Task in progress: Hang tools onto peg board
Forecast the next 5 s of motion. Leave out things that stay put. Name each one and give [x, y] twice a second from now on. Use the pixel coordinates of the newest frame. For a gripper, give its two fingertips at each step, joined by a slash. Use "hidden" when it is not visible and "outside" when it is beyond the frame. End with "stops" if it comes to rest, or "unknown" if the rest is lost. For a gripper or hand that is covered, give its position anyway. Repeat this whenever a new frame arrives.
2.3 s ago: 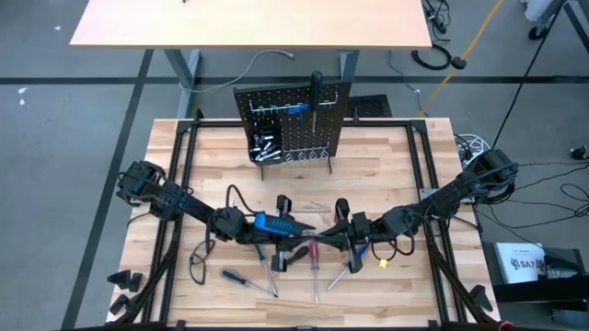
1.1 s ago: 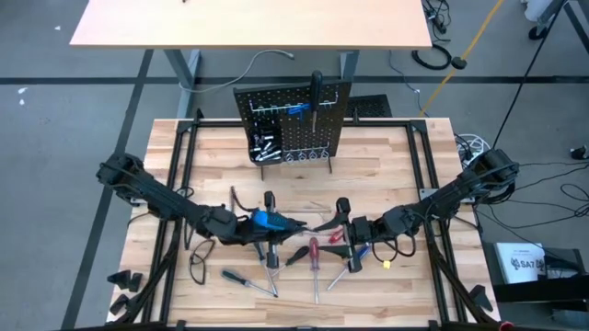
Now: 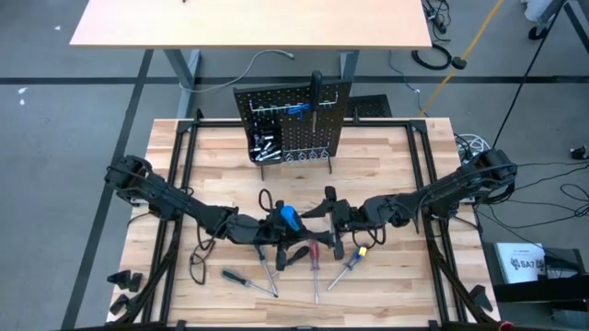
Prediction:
large blue-handled screwdriver: [294, 222] [294, 220] [294, 222] [304, 212] [330, 187] [345, 139] [343, 115] [336, 97] [332, 84] [330, 85] [327, 90]
robot's left gripper: [312, 234]/[312, 235] [312, 231]/[312, 232] [312, 231]/[312, 234] [303, 226]/[304, 238] [289, 231]/[289, 244] [276, 225]/[279, 237] [276, 225]/[279, 237] [275, 228]/[278, 241] stops
robot's right gripper: [301, 235]/[300, 218] [296, 234]/[295, 218] [291, 229]/[291, 222] [297, 223]/[297, 215] [326, 192]/[329, 184] [335, 145]/[340, 139] [323, 107]/[330, 102] [325, 92]/[332, 89] [325, 87]/[332, 83] [322, 87]/[329, 84] [316, 93]/[332, 85]

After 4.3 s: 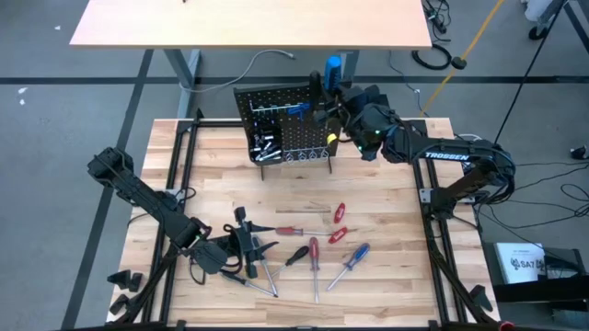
large blue-handled screwdriver: [331, 83] [328, 88] [326, 93] stops
robot's left gripper: [275, 229]/[278, 241] [275, 229]/[278, 242] [275, 230]/[278, 242] [276, 230]/[278, 242] [276, 230]/[278, 242] [275, 232]/[277, 245] [268, 240]/[270, 252] [245, 211]/[247, 222] [250, 234]/[250, 244] [264, 229]/[264, 240] [273, 229]/[273, 240]
robot's right gripper: [323, 86]/[331, 83] [318, 91]/[331, 85] [317, 96]/[332, 89] [322, 102]/[337, 93] [331, 110]/[347, 101] [336, 160]/[346, 147] [346, 247]/[345, 233] [327, 262]/[320, 248] [320, 250]/[317, 236] [324, 223]/[327, 212] [330, 208]/[332, 200]

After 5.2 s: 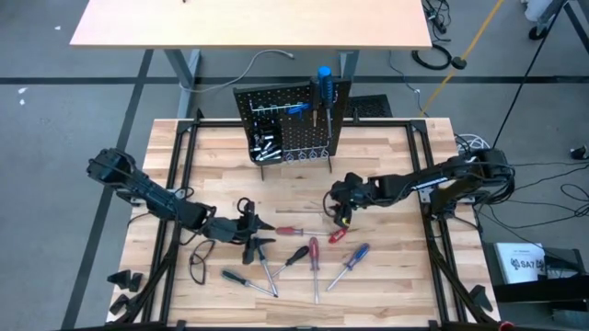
red T-handle hex key: [334, 211] [334, 211] [334, 211] [334, 211] hidden hidden hidden [334, 219] [323, 214] [303, 209] [297, 206]
robot's left gripper: [275, 230]/[275, 240] [275, 232]/[274, 242] [275, 233]/[274, 244] [274, 234]/[274, 244] [275, 234]/[274, 245] [275, 235]/[274, 245] [275, 236]/[274, 246] [275, 236]/[274, 246] [276, 236]/[275, 247] [280, 223]/[280, 235] [286, 208]/[287, 220]
robot's right gripper: [330, 208]/[332, 200] [333, 202]/[333, 194] [341, 201]/[334, 197] [339, 201]/[333, 197] [345, 212]/[340, 206] [342, 223]/[340, 216] [347, 224]/[347, 216] [346, 219]/[346, 218] [334, 217]/[334, 217] [302, 211]/[302, 211] [296, 209]/[296, 209]

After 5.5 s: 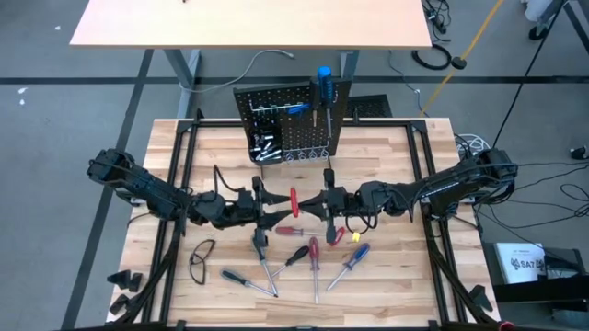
red T-handle hex key: [294, 203] [294, 204] [294, 204] [291, 200] [286, 176] [282, 139] [283, 116] [287, 106] stops
robot's left gripper: [292, 199]/[293, 211] [300, 199]/[302, 211] [301, 203]/[301, 208] [300, 203]/[300, 204] [280, 175]/[280, 175] [274, 127]/[274, 127] [289, 112]/[289, 112] [291, 106]/[291, 106] [286, 101]/[286, 101] [288, 101]/[288, 101] [291, 104]/[291, 104]
robot's right gripper: [296, 206]/[296, 206] [296, 206]/[296, 206] [296, 206]/[296, 206] [298, 210]/[298, 206] [323, 208]/[324, 200] [333, 203]/[335, 197] stops

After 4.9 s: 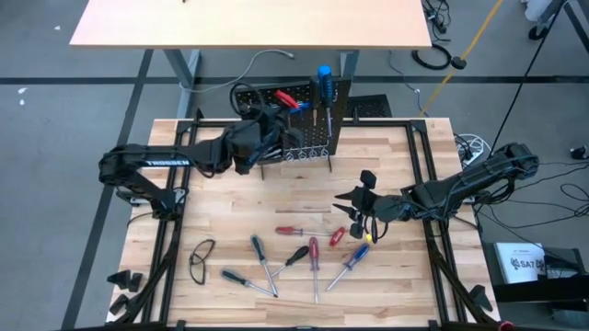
robot's left gripper: [289, 103]/[289, 103] [291, 104]/[291, 104] [288, 103]/[293, 106] [287, 109]/[293, 112] [286, 109]/[291, 112] [283, 112]/[289, 116] [275, 113]/[281, 116] [272, 108]/[277, 112] [270, 107]/[275, 111] [272, 109]/[276, 114] [269, 110]/[273, 115]

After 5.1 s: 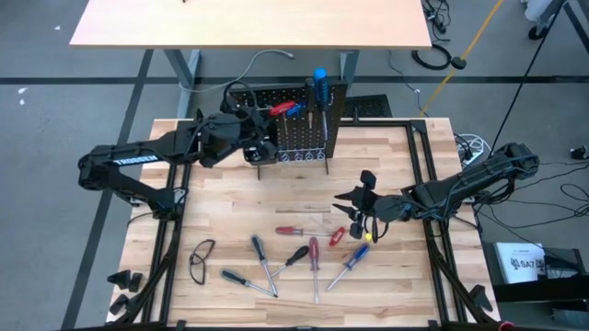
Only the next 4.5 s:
robot's left gripper: [268, 111]/[272, 115] [263, 110]/[267, 115] [272, 110]/[276, 115] [267, 103]/[271, 108] [268, 102]/[272, 107] [265, 102]/[269, 107] [251, 142]/[254, 147] [262, 214]/[263, 220] stops
robot's right gripper: [334, 204]/[335, 198] [333, 204]/[335, 198] [333, 204]/[335, 198] [333, 204]/[335, 198] [333, 204]/[335, 198] [333, 204]/[335, 198] [333, 205]/[334, 199] [319, 230]/[320, 224] [325, 227]/[328, 223] [325, 231]/[328, 226]

